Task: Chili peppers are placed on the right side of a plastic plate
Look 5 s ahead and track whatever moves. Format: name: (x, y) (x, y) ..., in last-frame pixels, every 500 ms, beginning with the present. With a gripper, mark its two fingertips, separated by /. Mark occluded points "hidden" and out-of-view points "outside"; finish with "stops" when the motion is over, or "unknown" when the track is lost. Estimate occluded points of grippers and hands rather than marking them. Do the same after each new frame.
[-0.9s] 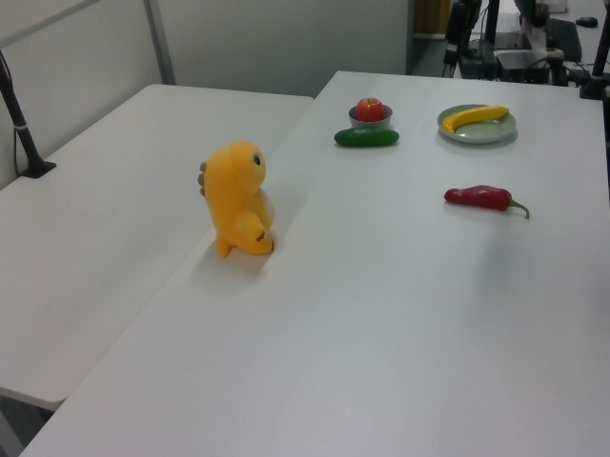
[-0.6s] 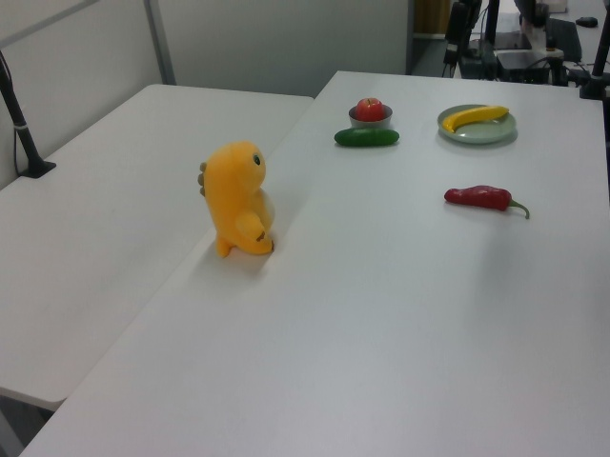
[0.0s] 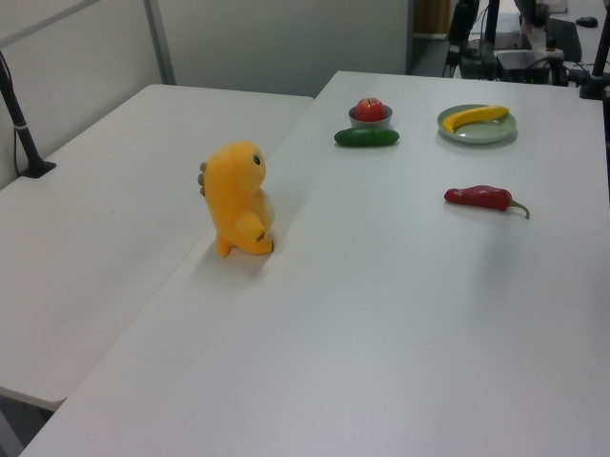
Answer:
red chili pepper: (483, 198) (483, 198) (483, 198) (483, 198) (483, 198) (483, 198) (483, 197) (483, 195) (482, 192) (478, 157) (482, 103)
gripper: (459, 51)/(452, 66) (461, 79)/(461, 96) (473, 123)/(474, 140) (494, 153)/(496, 172) (504, 172)/(508, 193) (491, 178)/(492, 200) (489, 180)/(489, 201) (491, 192)/(491, 201) (491, 191)/(491, 200) (487, 156)/(486, 165) (487, 96)/(484, 102)

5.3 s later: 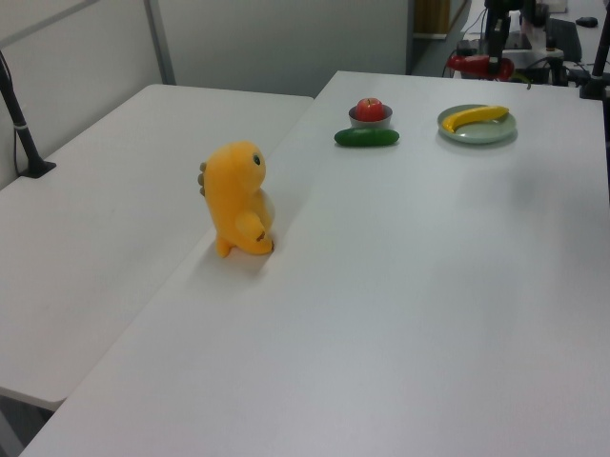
red chili pepper: (485, 67) (485, 62) (483, 73) (482, 87) (478, 96) stops
gripper: (495, 70)/(493, 74) (493, 61)/(492, 67) (492, 70)/(491, 77) (489, 88)/(488, 96) (483, 92)/(482, 101) (484, 84)/(481, 103) (483, 61)/(478, 83) (483, 25)/(472, 41) (511, 0)/(494, 6) (505, 16)/(485, 20) (492, 38)/(476, 49)

